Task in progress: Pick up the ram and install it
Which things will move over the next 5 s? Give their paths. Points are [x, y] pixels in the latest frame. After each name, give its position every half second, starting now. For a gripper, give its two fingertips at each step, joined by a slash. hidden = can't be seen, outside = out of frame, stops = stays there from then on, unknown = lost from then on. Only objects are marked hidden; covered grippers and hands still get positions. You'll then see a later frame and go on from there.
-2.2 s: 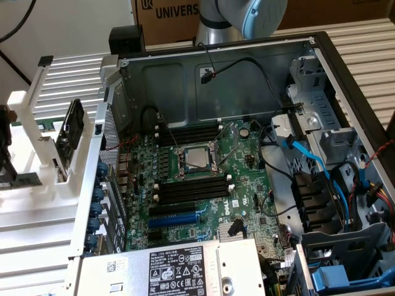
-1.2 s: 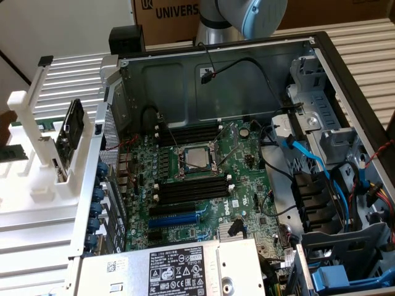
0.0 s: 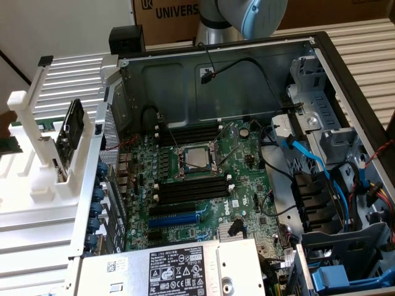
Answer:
green RAM stick: [0, 148] [0, 144] [0, 139] [0, 132] [0, 126] [0, 120] [3, 114] [8, 108] [12, 102] [17, 95] [24, 90]

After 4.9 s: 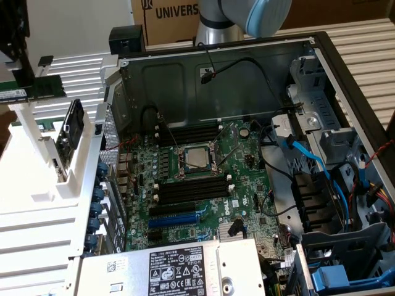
green RAM stick: [21, 91] [35, 86] [49, 81] [63, 77] [78, 72] [97, 69] [114, 67] [130, 66] [144, 68] [158, 69] [167, 75]
black two-finger gripper: [25, 87]/[27, 83] [40, 82]/[42, 78] [55, 78]/[56, 73] [69, 73]/[71, 69] [85, 68]/[87, 64] [104, 65]/[105, 60] [122, 63]/[123, 59] [139, 63]/[139, 58] [153, 64]/[154, 60] [168, 66]/[168, 62] [176, 71]/[177, 67]

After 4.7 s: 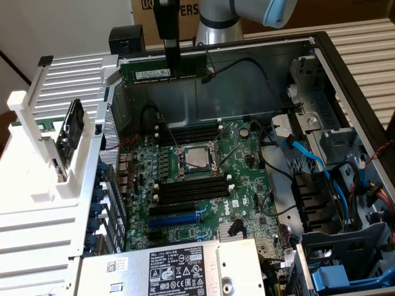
green RAM stick: [164, 70] [169, 78] [174, 86] [179, 94] [184, 98] [185, 101] [186, 103] [186, 107] [186, 111] [186, 115] [187, 119]
black two-finger gripper: [173, 67]/[174, 62] [178, 75]/[179, 70] [184, 83]/[184, 79] [189, 92]/[189, 87] [194, 96]/[194, 92] [195, 98]/[195, 94] [195, 100]/[195, 96] [195, 104]/[195, 100] [195, 108]/[195, 104] [195, 112]/[195, 108] [195, 117]/[195, 112]

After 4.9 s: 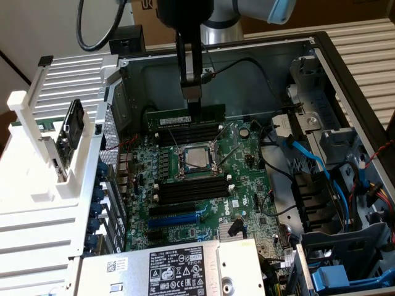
green RAM stick: [186, 118] [187, 125] [188, 133] [189, 140] [189, 148] [190, 154] [191, 161] [191, 165] [191, 170] [192, 172] [192, 174]
black two-finger gripper: [195, 115]/[195, 111] [196, 123]/[196, 118] [196, 130]/[196, 126] [197, 138]/[197, 133] [197, 145]/[197, 141] [198, 152]/[198, 148] [199, 159]/[199, 154] [199, 163]/[199, 159] [199, 168]/[199, 164] [200, 171]/[200, 166] [200, 172]/[200, 168]

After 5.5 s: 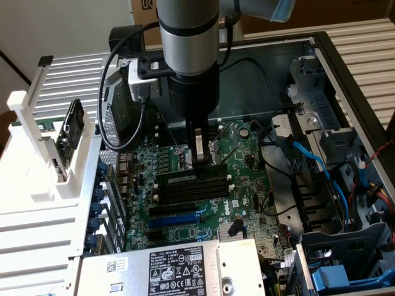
black two-finger gripper: [201, 173]/[200, 169] [201, 175]/[200, 170] [201, 176]/[200, 172] [201, 177]/[201, 173] [202, 178]/[201, 174] stops

